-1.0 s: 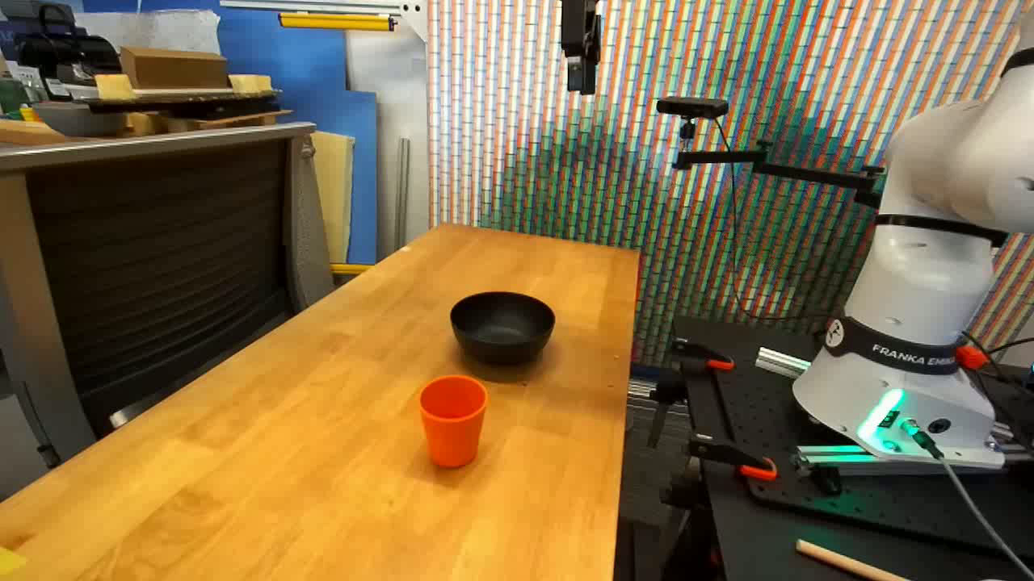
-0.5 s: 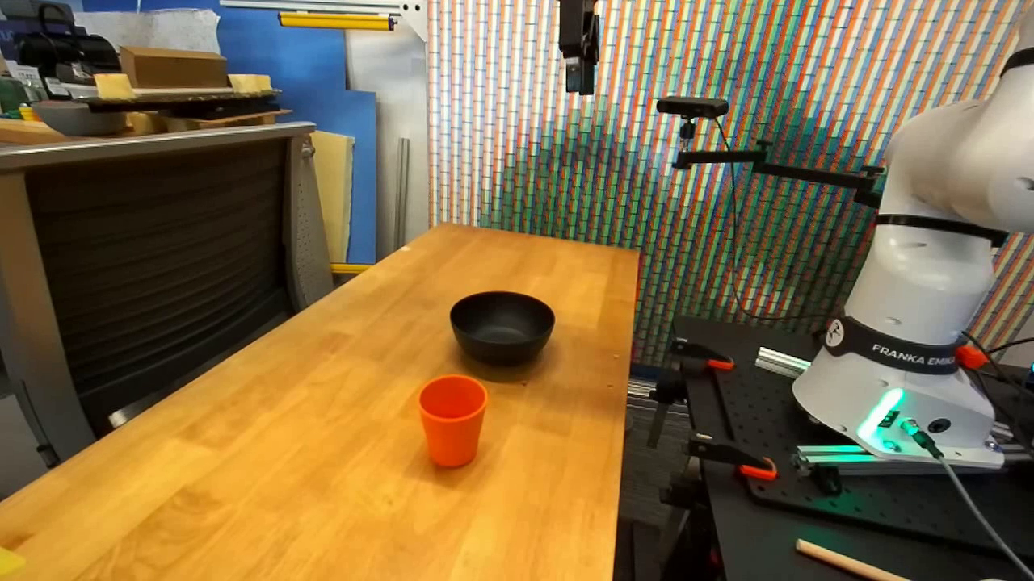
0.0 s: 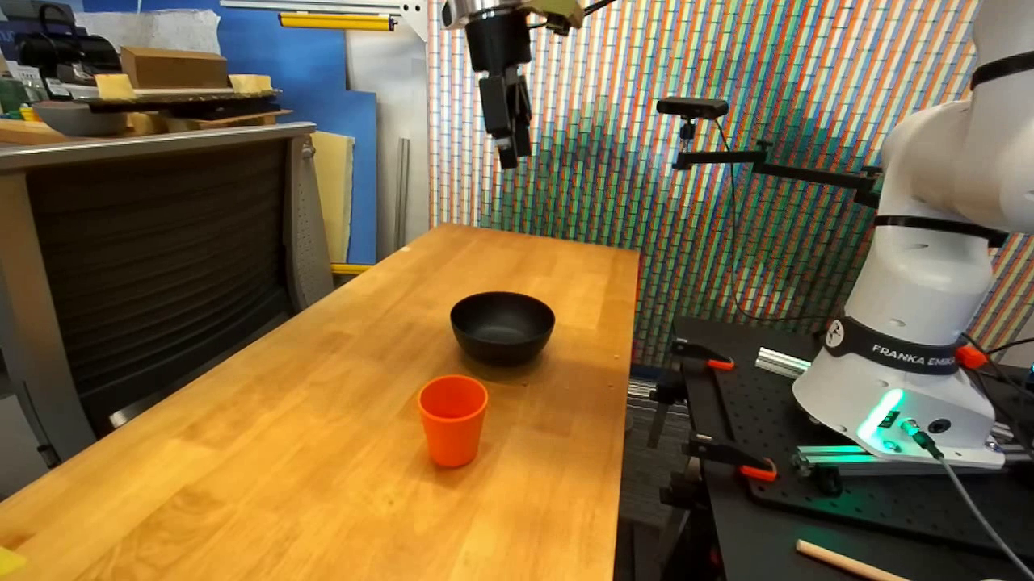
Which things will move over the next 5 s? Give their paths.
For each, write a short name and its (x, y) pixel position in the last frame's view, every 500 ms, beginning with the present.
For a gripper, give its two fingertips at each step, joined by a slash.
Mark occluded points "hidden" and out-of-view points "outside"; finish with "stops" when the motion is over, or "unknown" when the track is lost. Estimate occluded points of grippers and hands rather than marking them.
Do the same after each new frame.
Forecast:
orange plastic cup: (452, 421) (452, 421) (452, 421) (452, 421) (452, 421) (455, 421) (455, 402) (453, 325) (463, 245) (484, 279) (504, 313)
gripper: (524, 157)/(511, 169) (484, 228)/(474, 247) (474, 299)/(476, 329) (479, 336)/(492, 374) (469, 354)/(487, 396) (463, 375)/(473, 398) (461, 377)/(463, 381) (444, 293)/(444, 295) (487, 210)/(486, 212) (513, 260)/(512, 261) (520, 295)/(519, 297)

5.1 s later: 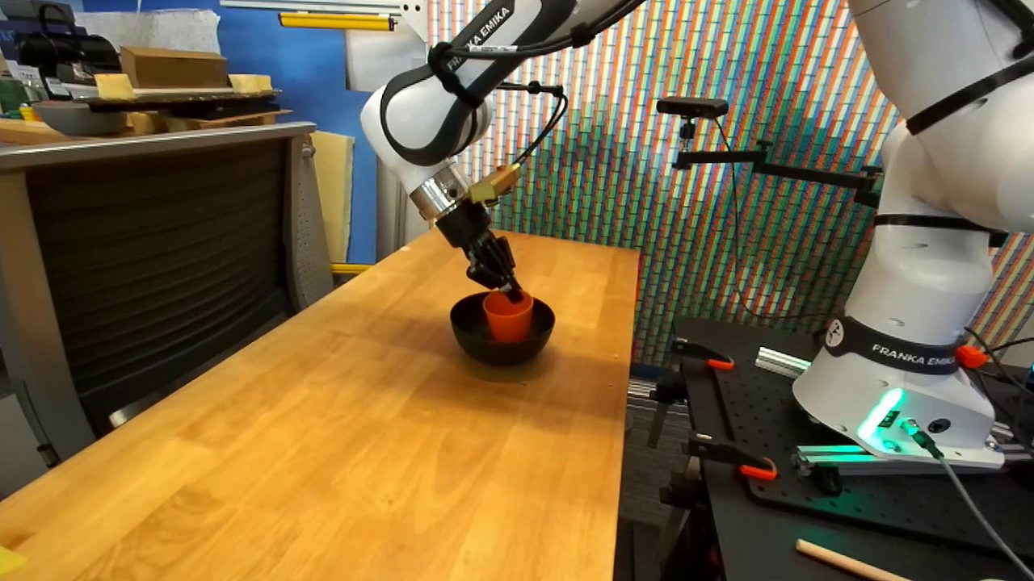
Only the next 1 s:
gripper: (520, 297)/(520, 299) (504, 253)/(494, 268) (481, 134)/(467, 155)

